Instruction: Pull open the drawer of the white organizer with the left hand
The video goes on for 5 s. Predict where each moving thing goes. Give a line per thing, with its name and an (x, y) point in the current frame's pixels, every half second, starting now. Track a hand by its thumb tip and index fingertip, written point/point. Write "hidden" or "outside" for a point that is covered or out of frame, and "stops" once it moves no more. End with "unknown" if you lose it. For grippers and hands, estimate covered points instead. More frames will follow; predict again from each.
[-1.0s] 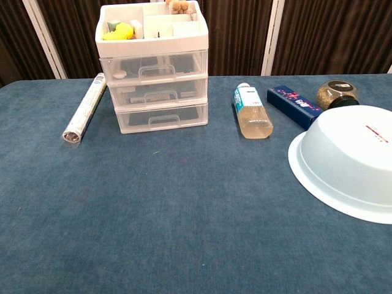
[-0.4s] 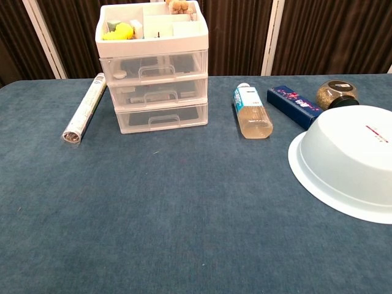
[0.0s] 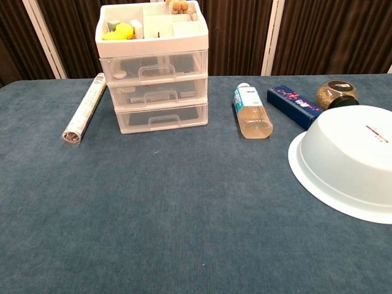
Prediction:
clear plastic drawer: (155, 66) (155, 66) (155, 66) (155, 66) (155, 66) (155, 66) (162, 67) (166, 71) stops
left robot hand: outside (100, 101)/(115, 85) (151, 88)/(153, 76) (160, 88)/(158, 77) (167, 87)/(164, 78) (176, 85)/(174, 77) (183, 83)/(183, 77) (181, 92)/(185, 84) (163, 96)/(172, 84) (147, 76)/(166, 66) (138, 68)/(156, 67)

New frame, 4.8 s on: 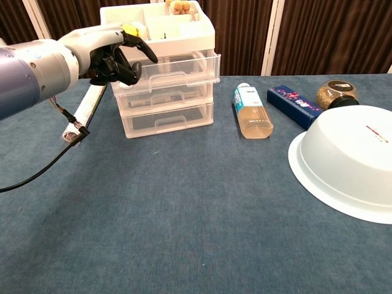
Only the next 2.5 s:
clear plastic drawer: (165, 73) (167, 74) (175, 79) (181, 83) (177, 84) (175, 84)
left robot hand: (138, 64)/(156, 62) (139, 75)/(156, 75) (151, 83)/(170, 85) (159, 89)/(181, 91) (153, 109)/(164, 65) (58, 130)/(82, 49)

